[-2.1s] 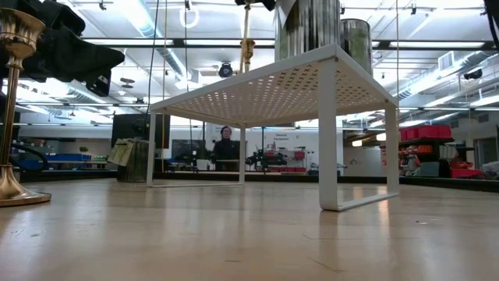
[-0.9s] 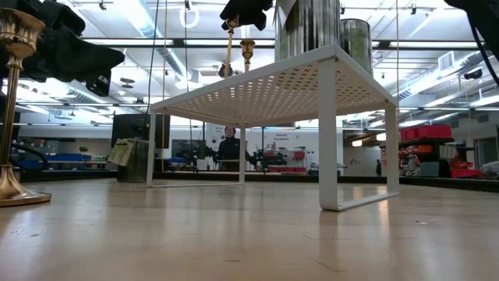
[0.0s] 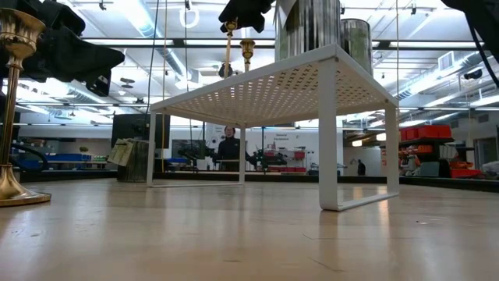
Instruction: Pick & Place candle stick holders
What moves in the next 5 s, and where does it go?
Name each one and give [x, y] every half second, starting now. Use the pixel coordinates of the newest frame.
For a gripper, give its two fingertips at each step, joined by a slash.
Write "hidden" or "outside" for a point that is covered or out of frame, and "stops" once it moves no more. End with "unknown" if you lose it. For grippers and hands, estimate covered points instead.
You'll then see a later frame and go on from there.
robot's right gripper: [222, 21]/[223, 29] [222, 22]/[223, 30] [222, 22]/[223, 30] [221, 24]/[223, 31] [220, 19]/[223, 32] [219, 13]/[223, 30] outside/[230, 15] outside/[243, 8] [249, 3]/[249, 11] [265, 17]/[265, 19] [285, 37]/[285, 37]

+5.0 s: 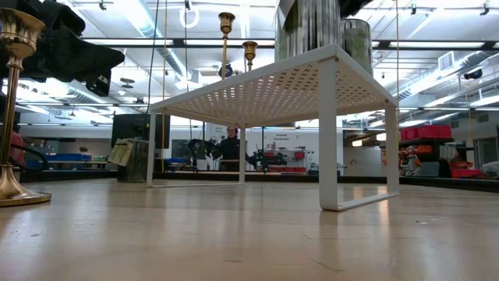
robot's right gripper: [285, 37]/[285, 37] [303, 27]/[303, 27] [333, 45]/[333, 45] [356, 75]/[356, 75] [368, 75]/[368, 75] [382, 73]/[382, 73] [392, 71]/[392, 71] [400, 68]/[400, 68] [403, 65]/[403, 65] stops

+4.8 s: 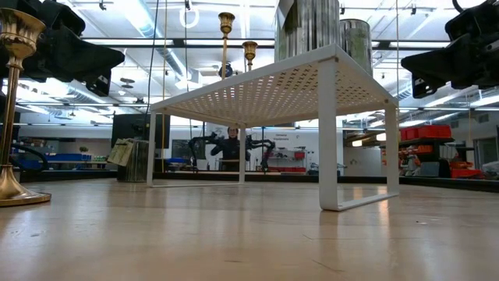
robot's left gripper: [121, 55]/[119, 53] [121, 55]/[119, 53] [121, 55]/[119, 53] [121, 54]/[119, 52] [121, 51]/[119, 50] [116, 28]/[113, 26] outside outside outside outside outside

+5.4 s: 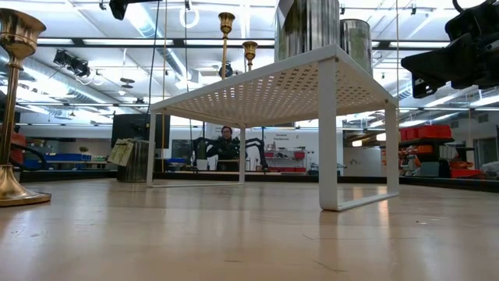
robot's left gripper: outside [167, 19]/[167, 18] [162, 63]/[162, 62] [146, 94]/[147, 94] [140, 101]/[147, 99] [138, 102]/[149, 99] [133, 102]/[147, 100] [133, 102]/[147, 100] [122, 122]/[136, 118] [124, 130]/[139, 127] [126, 129]/[138, 128]

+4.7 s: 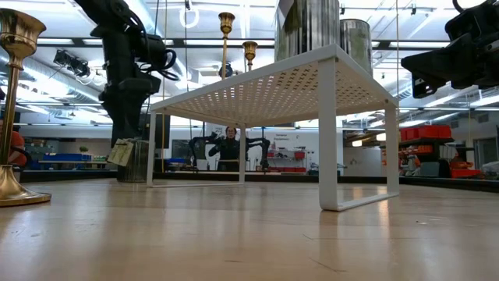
ribbed silver candle jar with tag: [133, 161] [133, 161] [133, 161] [133, 161] [133, 161] [133, 161] [133, 161] [133, 161] [130, 161] [122, 160] [128, 137]
robot's left gripper: [126, 129]/[140, 127] [127, 129]/[139, 128] [132, 129]/[146, 126] [135, 136]/[149, 134] [134, 142]/[149, 141] [134, 147]/[149, 146] [136, 150]/[150, 150] [135, 151]/[150, 150] [133, 151]/[147, 150] [126, 150]/[138, 149] [131, 130]/[142, 127]

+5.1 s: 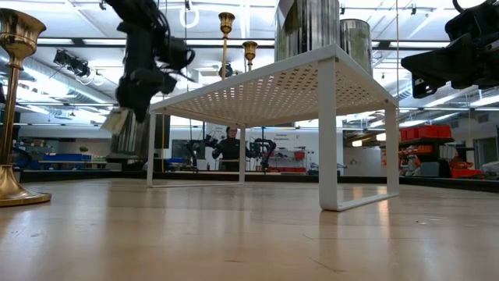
ribbed silver candle jar with tag: [129, 133] [134, 103] [127, 87] [124, 67] [142, 52] [160, 47] [165, 42] [171, 38] [203, 31] [215, 45] [215, 51]
robot's left gripper: [133, 125]/[144, 122] [136, 99]/[145, 93] [128, 83]/[131, 70] [128, 73]/[118, 52] [157, 50]/[145, 22] [170, 57]/[173, 33] [165, 54]/[175, 28] [169, 45]/[183, 10] [193, 38]/[213, 2] [206, 52]/[228, 20] [206, 53]/[229, 24]

